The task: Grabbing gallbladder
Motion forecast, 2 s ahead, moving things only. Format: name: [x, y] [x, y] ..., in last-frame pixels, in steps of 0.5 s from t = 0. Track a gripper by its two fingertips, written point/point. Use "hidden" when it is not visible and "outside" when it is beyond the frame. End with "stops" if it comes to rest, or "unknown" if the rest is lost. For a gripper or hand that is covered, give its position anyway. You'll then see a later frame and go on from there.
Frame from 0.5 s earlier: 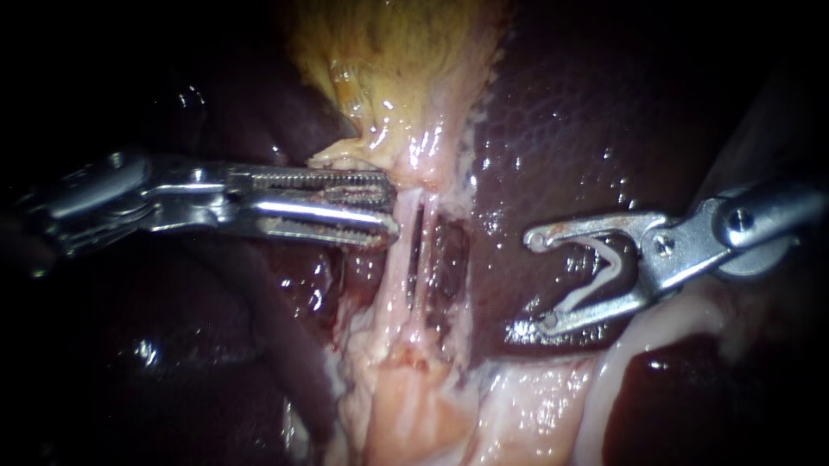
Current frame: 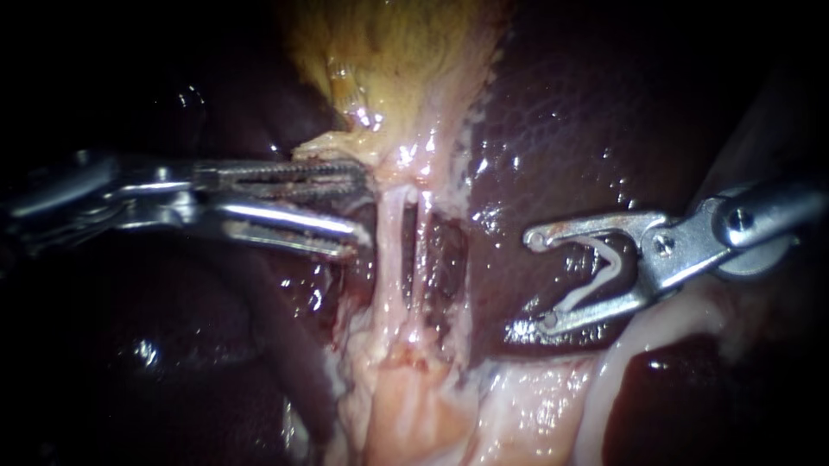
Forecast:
left gripper: [367, 179]/[365, 242] [301, 100]/[304, 181] [352, 122]/[354, 193] [338, 130]/[339, 172] [324, 138]/[324, 150]

